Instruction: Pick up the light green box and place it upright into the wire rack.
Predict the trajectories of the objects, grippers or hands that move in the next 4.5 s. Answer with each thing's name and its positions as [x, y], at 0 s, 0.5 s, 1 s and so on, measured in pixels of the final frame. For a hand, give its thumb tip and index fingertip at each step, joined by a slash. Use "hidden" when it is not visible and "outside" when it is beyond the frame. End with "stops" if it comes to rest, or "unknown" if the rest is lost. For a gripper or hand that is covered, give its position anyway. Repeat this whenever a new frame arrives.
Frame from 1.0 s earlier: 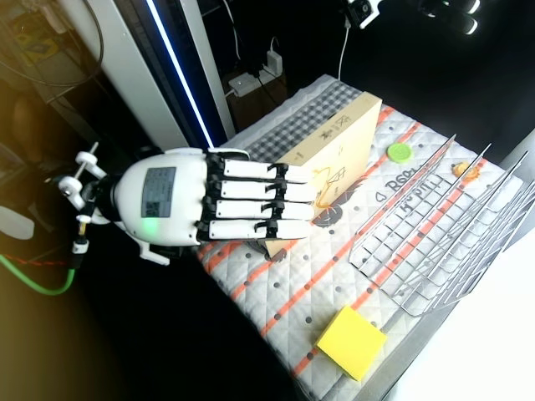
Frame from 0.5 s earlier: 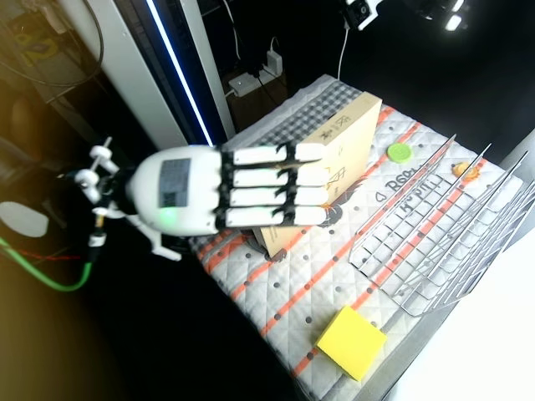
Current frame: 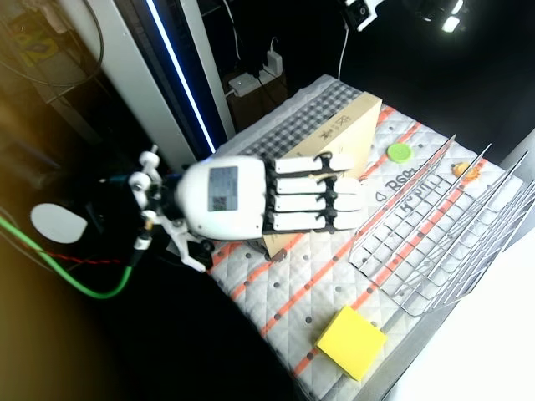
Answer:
pale flat cardboard box: [314, 174] [323, 156] [331, 138] [339, 120] [381, 128] [405, 143] [413, 155] [419, 158] [425, 175] [430, 190]
left white robot hand: [280, 167]/[352, 162] [281, 153]/[345, 152] [283, 139]/[338, 141] [284, 125]/[331, 131] [329, 130]/[380, 138] [359, 142]/[410, 154] [376, 152]/[424, 165] [384, 154]/[431, 167] [370, 140]/[462, 141] [355, 125]/[492, 115]
right robot hand: [449, 26]/[456, 7] [450, 26]/[456, 8] [451, 26]/[457, 8] [451, 27]/[458, 8] [451, 27]/[465, 8] [452, 27]/[475, 8] [445, 35]/[458, 21] [443, 37]/[457, 23] [445, 33]/[459, 18] [448, 28]/[462, 12]

